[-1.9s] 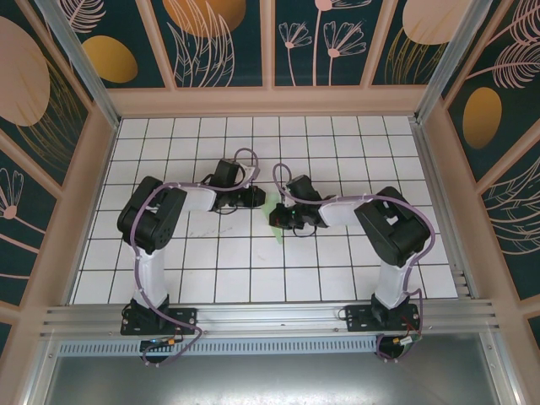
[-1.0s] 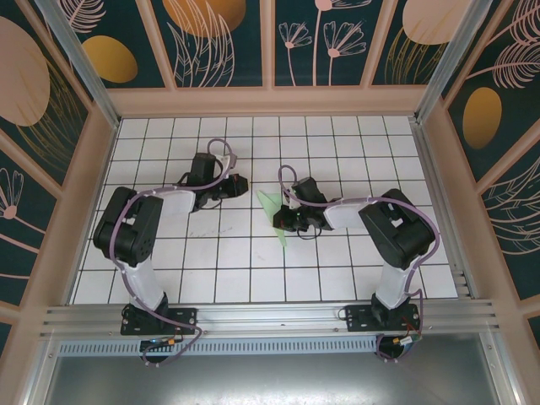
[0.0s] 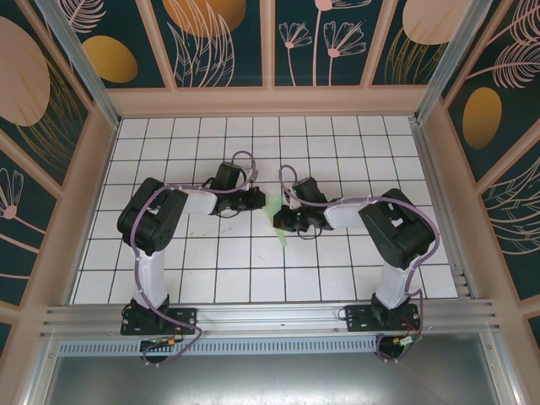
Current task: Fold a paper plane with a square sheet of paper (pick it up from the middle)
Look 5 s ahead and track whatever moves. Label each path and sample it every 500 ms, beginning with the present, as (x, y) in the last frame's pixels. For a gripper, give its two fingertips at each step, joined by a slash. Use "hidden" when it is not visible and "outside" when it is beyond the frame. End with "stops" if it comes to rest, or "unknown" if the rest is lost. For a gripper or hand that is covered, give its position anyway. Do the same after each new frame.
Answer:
light green folded paper: (274, 213) (275, 214) (275, 214) (275, 214) (275, 218) (277, 225) (280, 231) (281, 236) (281, 238) (284, 223) (285, 197)
robot's left gripper: (264, 201)/(265, 201) (248, 185)/(249, 185) (256, 194)/(256, 194) (266, 208)/(267, 208) (266, 208)/(267, 208) (266, 207)/(267, 207) (250, 197)/(263, 193) (271, 224)/(287, 221) (269, 233)/(277, 231) (271, 230)/(271, 229) (273, 193)/(273, 193)
robot's right gripper: (275, 225)/(275, 225) (275, 226)/(276, 227) (274, 224)/(275, 224) (271, 217)/(271, 217) (271, 226)/(272, 226) (276, 242)/(277, 242) (296, 200)/(313, 208) (318, 205)/(335, 217) (318, 205)/(335, 216) (318, 205)/(334, 216) (316, 199)/(332, 210)

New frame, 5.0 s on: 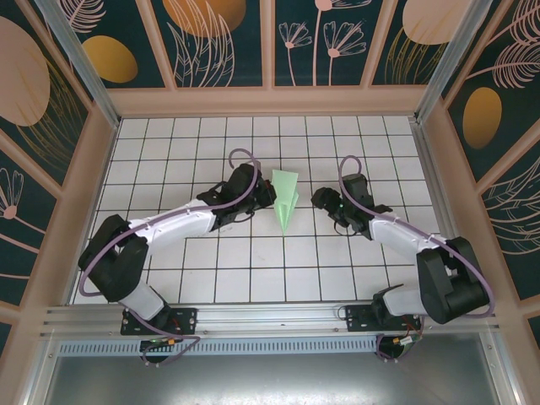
light green folded paper: (285, 197) (282, 209) (281, 213) (281, 213) (281, 213) (284, 213) (287, 213) (286, 210) (284, 205) (283, 194) (283, 182)
robot's left gripper: (273, 193)/(273, 193) (271, 209)/(271, 209) (268, 212)/(268, 212) (268, 212)/(268, 212) (268, 212)/(268, 212) (267, 212)/(272, 209) (229, 197)/(250, 185) (218, 200)/(242, 188) (214, 200)/(238, 188) (207, 200)/(231, 188) (205, 201)/(230, 189)
robot's right gripper: (316, 199)/(332, 210) (289, 198)/(301, 203) (276, 207)/(288, 210) (276, 214)/(289, 218) (277, 222)/(287, 224) (281, 221)/(284, 222) (290, 216)/(293, 216) (289, 218)/(294, 219) (288, 213)/(290, 213) (283, 185)/(287, 186) (283, 185)/(287, 185)

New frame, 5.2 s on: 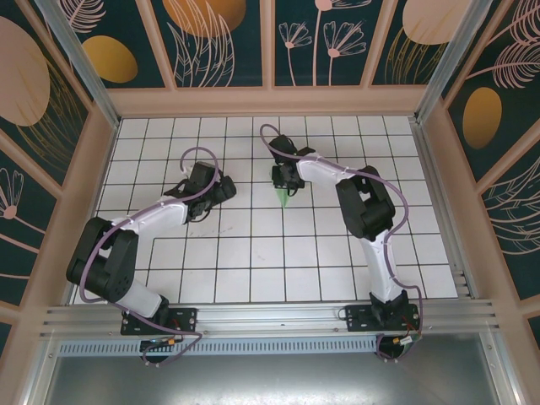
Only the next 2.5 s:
robot's left gripper: (201, 198)/(227, 187) (170, 164)/(198, 151) (130, 202)/(159, 187) (140, 195)/(170, 188) (146, 190)/(176, 186) (142, 185)/(173, 180)
robot's right gripper: (281, 183)/(288, 184) (306, 136)/(329, 142) (377, 174)/(405, 188) (374, 182)/(402, 192) (366, 181)/(394, 186) (366, 179)/(394, 184)

